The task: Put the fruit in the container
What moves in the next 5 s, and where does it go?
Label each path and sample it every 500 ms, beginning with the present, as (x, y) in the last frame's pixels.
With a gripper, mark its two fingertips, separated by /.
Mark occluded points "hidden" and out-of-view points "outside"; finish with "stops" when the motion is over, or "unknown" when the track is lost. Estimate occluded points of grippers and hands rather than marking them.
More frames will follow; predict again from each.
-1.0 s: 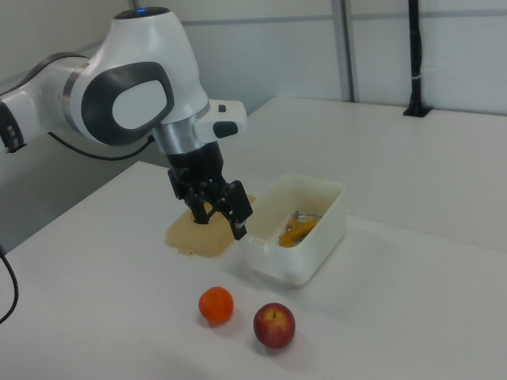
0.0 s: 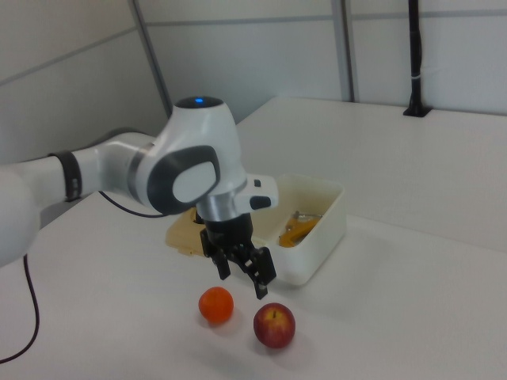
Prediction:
red apple: (274, 325) (275, 326) (278, 310) (286, 274) (289, 263) (292, 252) (294, 245) stops
orange: (215, 305) (215, 305) (215, 305) (215, 305) (215, 305) (215, 305) (216, 305) (216, 305) (216, 305) (219, 285) (225, 237)
gripper: (262, 295)/(228, 278) (284, 326)/(251, 309) (291, 334)/(261, 319) (301, 281)/(270, 268) (304, 204)/(273, 200) (304, 214)/(274, 210) (278, 231)/(246, 224) (242, 286)/(210, 279) (232, 310)/(200, 303) (231, 297)/(204, 291) (237, 239)/(210, 234)

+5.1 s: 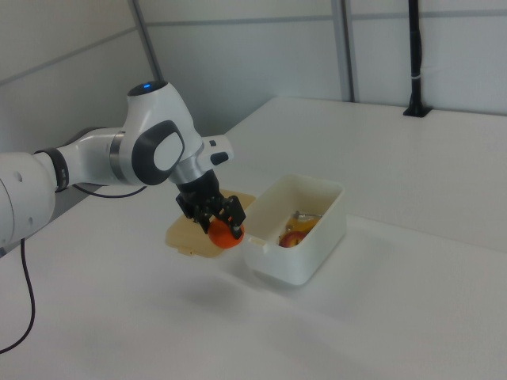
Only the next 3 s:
orange: (226, 230) (248, 238) (266, 244) stops
gripper: (239, 236)/(212, 231) (270, 213)/(244, 209) (268, 218)/(239, 211) (231, 241)/(204, 233) (218, 249)/(189, 236) (232, 240)/(202, 225) unknown

